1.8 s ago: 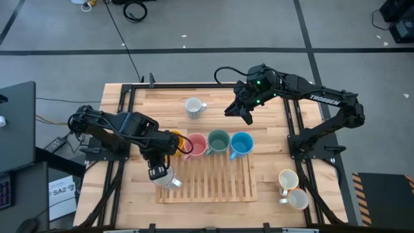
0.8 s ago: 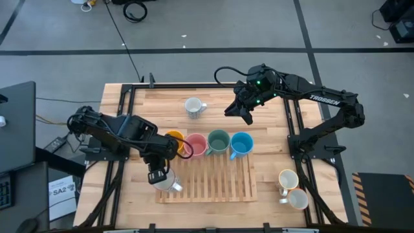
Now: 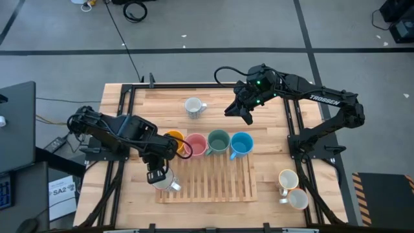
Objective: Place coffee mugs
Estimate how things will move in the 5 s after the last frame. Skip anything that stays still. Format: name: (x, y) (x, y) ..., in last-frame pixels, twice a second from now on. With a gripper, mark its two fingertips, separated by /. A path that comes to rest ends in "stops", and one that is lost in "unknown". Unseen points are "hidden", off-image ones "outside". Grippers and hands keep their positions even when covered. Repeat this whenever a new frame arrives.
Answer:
robot's left gripper: (161, 168)/(161, 168) (162, 166)/(162, 167) (162, 165)/(163, 168) (162, 163)/(163, 170) (157, 160)/(157, 166) (150, 135)/(150, 141) (150, 108)/(152, 113) (154, 95)/(155, 101) (169, 78)/(171, 83) (179, 85)/(181, 88) (184, 86)/(186, 89)
robot's right gripper: (225, 115)/(225, 113) (225, 115)/(225, 113) (225, 115)/(225, 113) (225, 115)/(225, 113) (225, 115)/(225, 113) (225, 115)/(225, 113) (225, 115)/(225, 113) (222, 98)/(223, 95) (219, 86)/(220, 83) stops

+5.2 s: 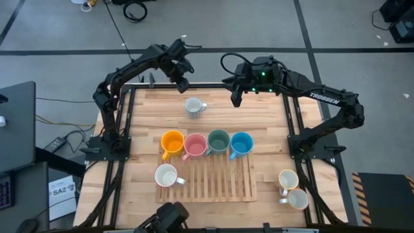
robot's left gripper: (185, 86)/(187, 89) (184, 89)/(186, 93) (184, 90)/(187, 93) (187, 93)/(189, 97) (188, 95)/(190, 99) (188, 98)/(191, 102) (188, 101)/(191, 105) (189, 102)/(190, 104) (189, 102)/(190, 103) (189, 94)/(190, 95) (191, 84)/(191, 84)
robot's right gripper: (221, 85)/(222, 82) (221, 85)/(222, 82) (221, 85)/(222, 82) (221, 85)/(222, 82) (221, 85)/(222, 82) (221, 85)/(222, 82) (221, 86)/(222, 83) (221, 87)/(223, 84) (232, 87)/(233, 84) (237, 92)/(238, 89) (238, 94)/(239, 90)

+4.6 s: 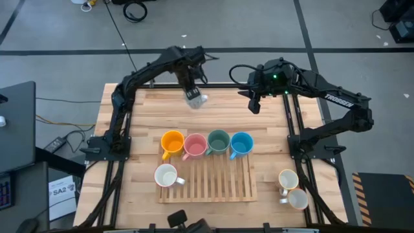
white mug with blue pattern: (195, 98) (197, 102) (199, 107) (199, 120) (198, 136) (196, 152) (196, 169) (195, 173) (196, 173) stops
robot's left gripper: (190, 91)/(190, 91) (191, 84)/(191, 85) (194, 94)/(194, 95) (193, 104)/(193, 105) (193, 113)/(193, 113) (194, 140)/(194, 141) (194, 157)/(194, 157) (193, 159)/(193, 160) (194, 158)/(194, 158) (195, 161)/(195, 161) (195, 162)/(195, 162)
robot's right gripper: (238, 93)/(238, 90) (238, 94)/(239, 90) (238, 94)/(239, 91) (230, 104)/(231, 101) (229, 123)/(229, 119) (232, 140)/(232, 136) (233, 143)/(232, 139) stops

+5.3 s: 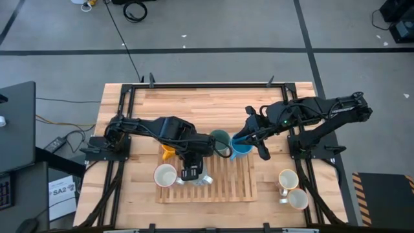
robot's left gripper: (195, 162)/(195, 163) (195, 164)/(195, 164) (194, 165)/(194, 165) (194, 164)/(194, 165) (194, 164)/(194, 166) (194, 164)/(194, 166) (194, 164)/(194, 169) (194, 163)/(194, 168) (194, 162)/(194, 168) (193, 161)/(193, 167) (190, 167)/(191, 172)

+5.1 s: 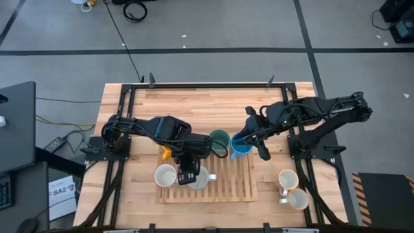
robot's left gripper: (190, 167)/(191, 172) (191, 168)/(191, 170) (192, 166)/(192, 166) (191, 161)/(191, 161) (190, 162)/(190, 163) (190, 162)/(190, 162) (191, 164)/(191, 164) (191, 163)/(191, 164) (191, 162)/(191, 165) (191, 160)/(191, 165) (183, 148)/(182, 154)

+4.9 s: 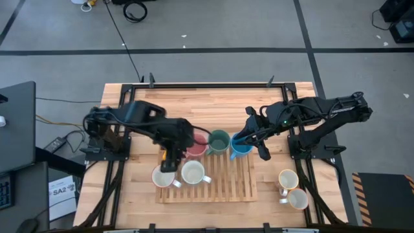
robot's left gripper: (186, 152)/(185, 158) (164, 124)/(163, 130) (153, 121)/(153, 127) (153, 127)/(153, 132) stops
robot's right gripper: (235, 144)/(234, 140) (241, 152)/(241, 149) (254, 163)/(255, 161) (280, 161)/(282, 160) (296, 168)/(299, 167) (301, 170)/(304, 169) (297, 176)/(300, 175) (296, 177)/(299, 176) (294, 177)/(297, 176) (293, 178)/(295, 177) (292, 176)/(292, 176)

